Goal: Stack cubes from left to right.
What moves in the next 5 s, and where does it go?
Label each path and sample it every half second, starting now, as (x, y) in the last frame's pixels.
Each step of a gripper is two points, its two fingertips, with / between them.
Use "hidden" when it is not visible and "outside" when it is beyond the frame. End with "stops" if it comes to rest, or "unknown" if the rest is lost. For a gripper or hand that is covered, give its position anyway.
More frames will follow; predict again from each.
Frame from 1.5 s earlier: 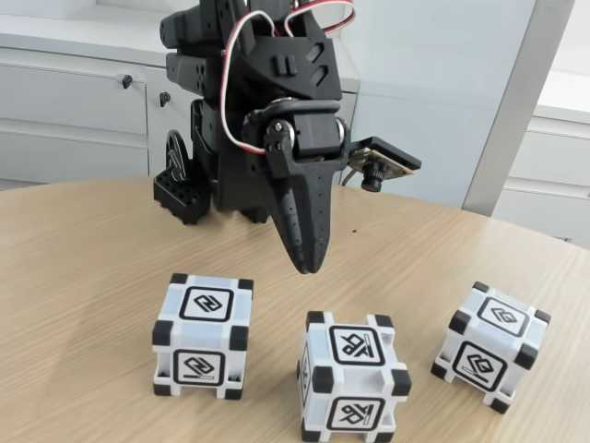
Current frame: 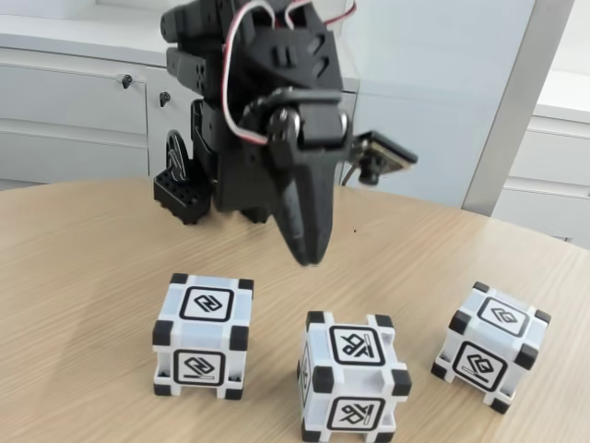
white cube with diamond symbol: (491, 346) (491, 346) (491, 346) (491, 346) (491, 346) (491, 346) (491, 346) (488, 345) (481, 341) (469, 335) (459, 307)
black robot gripper: (303, 264)/(313, 264) (340, 229)/(400, 239) (377, 195)/(487, 214) (382, 244)/(516, 282) (409, 252)/(548, 290) (413, 263)/(554, 307) (405, 293)/(550, 345) (408, 306)/(553, 354) (409, 309)/(543, 354) (408, 310)/(526, 354) (416, 292)/(508, 331)

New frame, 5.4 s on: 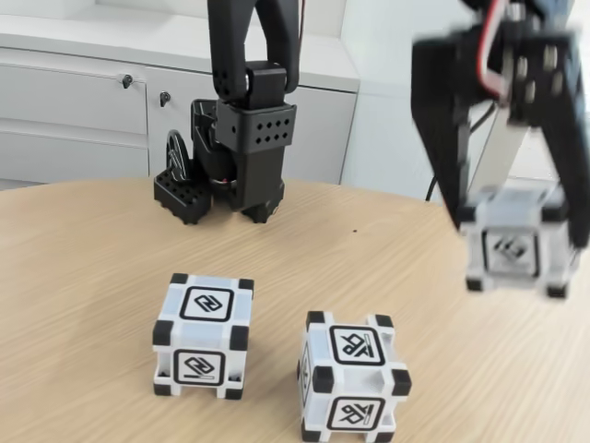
white cube with diamond symbol: (516, 240) (338, 236) (230, 235) (214, 239) (215, 246) (217, 253) (218, 260) (219, 270) (220, 276) stops
black robot gripper: (462, 231)/(580, 246) (316, 226)/(352, 246) (223, 228)/(213, 253) (206, 236)/(192, 265) (208, 244)/(196, 274) (210, 251)/(200, 283) (220, 251)/(225, 287) (241, 238)/(284, 283) (272, 236)/(349, 291) (317, 250)/(425, 318) (356, 268)/(470, 355)

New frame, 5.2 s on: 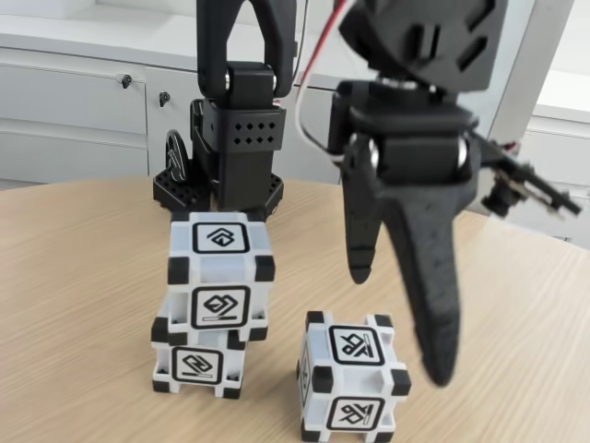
white cube with crossed symbol: (351, 378) (351, 378) (350, 371) (351, 354) (395, 280) (375, 167) (295, 53) (204, 62) (200, 157) (206, 168) (211, 178)
black robot gripper: (360, 282)/(442, 385) (346, 311)/(390, 431) (339, 327)/(358, 433) (342, 322)/(355, 413) (373, 258)/(423, 324) (353, 153)/(406, 185) (286, 41)/(306, 42) (206, 68)/(197, 78) (205, 172)/(194, 196) (209, 182)/(203, 208) (214, 192)/(213, 221)

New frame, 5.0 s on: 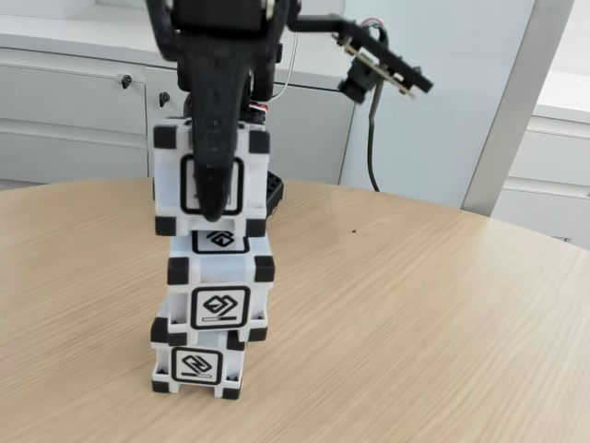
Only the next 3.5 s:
black robot gripper: (214, 192)/(213, 221) (215, 193)/(214, 221) (213, 195)/(208, 230) (220, 154)/(229, 178) (315, 126)/(400, 95) (311, 62)/(322, 48) (301, 157)/(312, 150) (291, 253)/(302, 252)

